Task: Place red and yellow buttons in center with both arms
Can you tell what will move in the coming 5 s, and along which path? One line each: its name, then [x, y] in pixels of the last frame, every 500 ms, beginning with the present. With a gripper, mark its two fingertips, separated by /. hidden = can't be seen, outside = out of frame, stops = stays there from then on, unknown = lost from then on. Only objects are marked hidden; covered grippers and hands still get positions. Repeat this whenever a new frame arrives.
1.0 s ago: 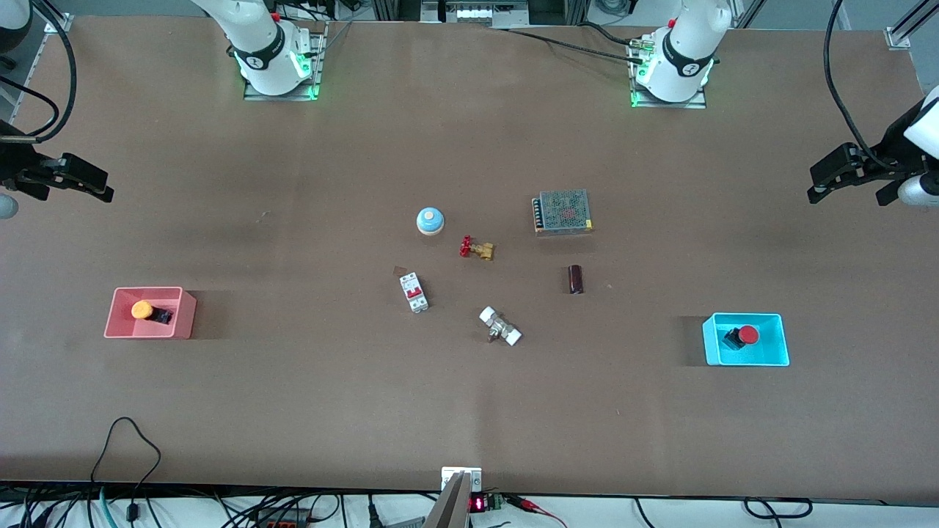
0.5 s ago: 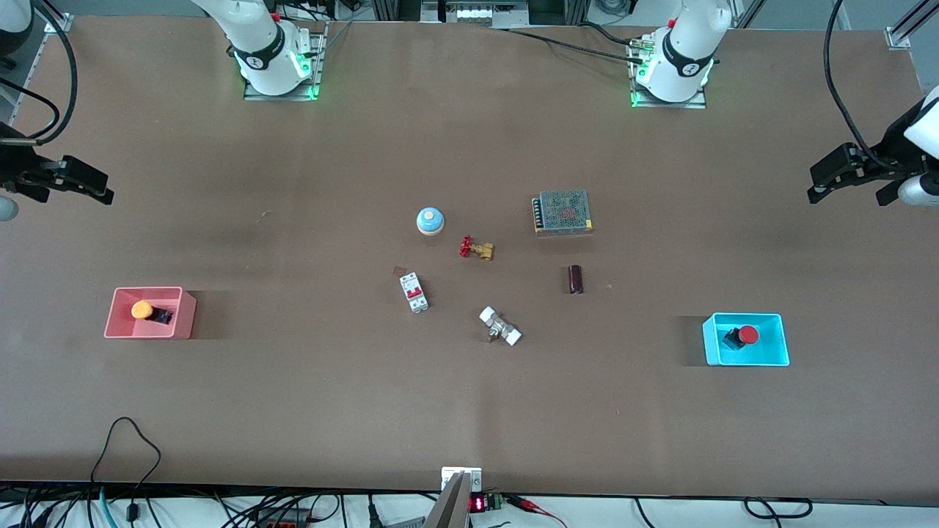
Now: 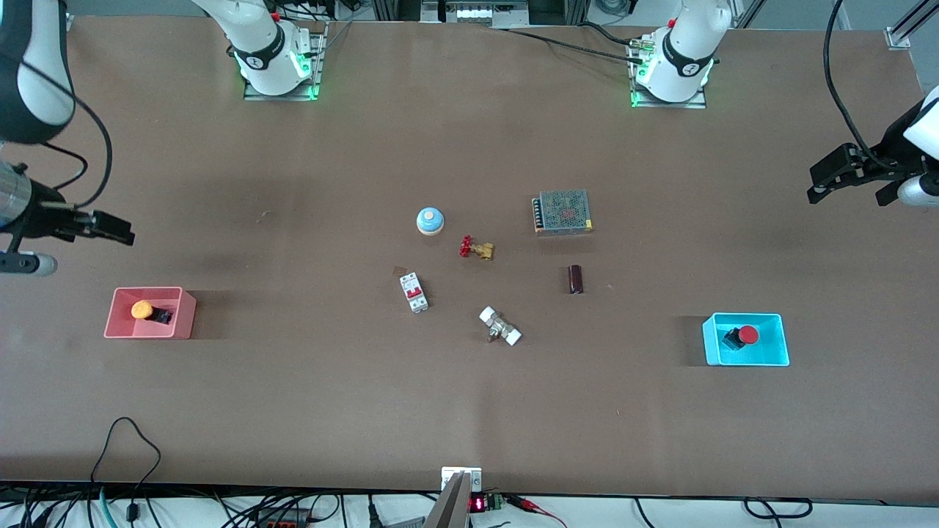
yellow push button: [150, 312] [150, 312] [150, 312] [150, 312] [150, 312] [149, 312] [149, 312] [157, 307] [175, 295] [193, 283] [243, 258]
red push button: [742, 337] [742, 337] [742, 337] [742, 337] [742, 337] [747, 339] [753, 341] [733, 335] [690, 321] [646, 307] [640, 304]
robot's left gripper: [812, 198]/[875, 201] [788, 220]/[846, 222] [759, 279]/[809, 280] [754, 318]/[799, 317] [733, 333]/[774, 331] [733, 334]/[763, 332] [739, 341]/[757, 340] [733, 330]/[752, 328] [668, 309]/[686, 306] [634, 304]/[651, 300] [631, 305]/[651, 301]
robot's right gripper: [75, 236]/[128, 239] [84, 284]/[131, 290] [110, 306]/[153, 309] [112, 311]/[154, 311] [118, 314]/[160, 314] [124, 315]/[165, 314] [137, 317]/[160, 317] [135, 318]/[155, 318] [105, 316]/[128, 314] [164, 287]/[184, 286] [242, 259]/[262, 261]

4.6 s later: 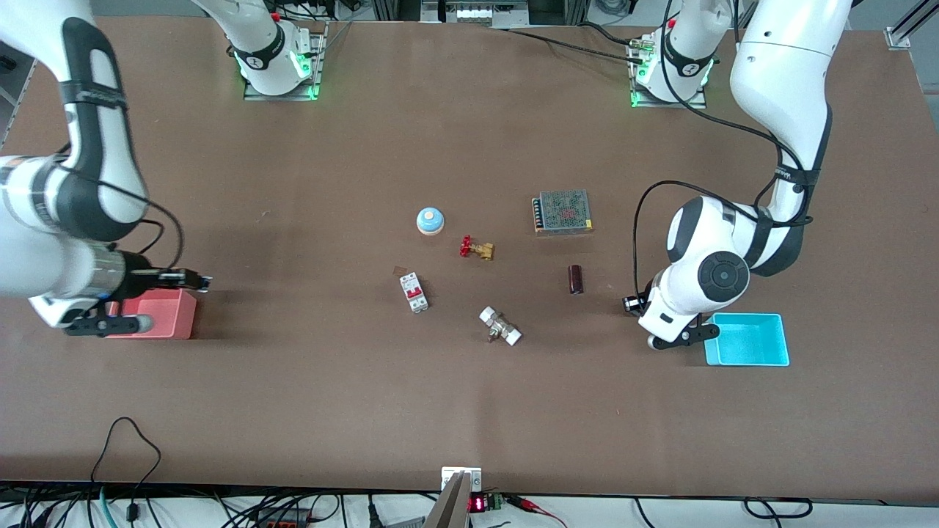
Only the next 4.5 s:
yellow push button: [195, 282] [252, 253] [295, 232] stops
robot's left gripper: [633, 304]/[650, 300] [630, 306]/[652, 301] [644, 313]/[685, 302] [691, 297]/[738, 286] [752, 265]/[806, 262] [787, 232]/[844, 232] [807, 219]/[868, 225] [832, 210]/[898, 215] [827, 204]/[895, 209] [834, 196]/[903, 200]
robot's right gripper: [177, 284]/[197, 283] [253, 253]/[272, 255] [285, 235]/[304, 237] [289, 243]/[307, 243] [290, 246]/[308, 246] [276, 252]/[315, 253] [222, 239]/[270, 243] [150, 242]/[202, 252] [60, 237]/[113, 243] [58, 195]/[113, 199]

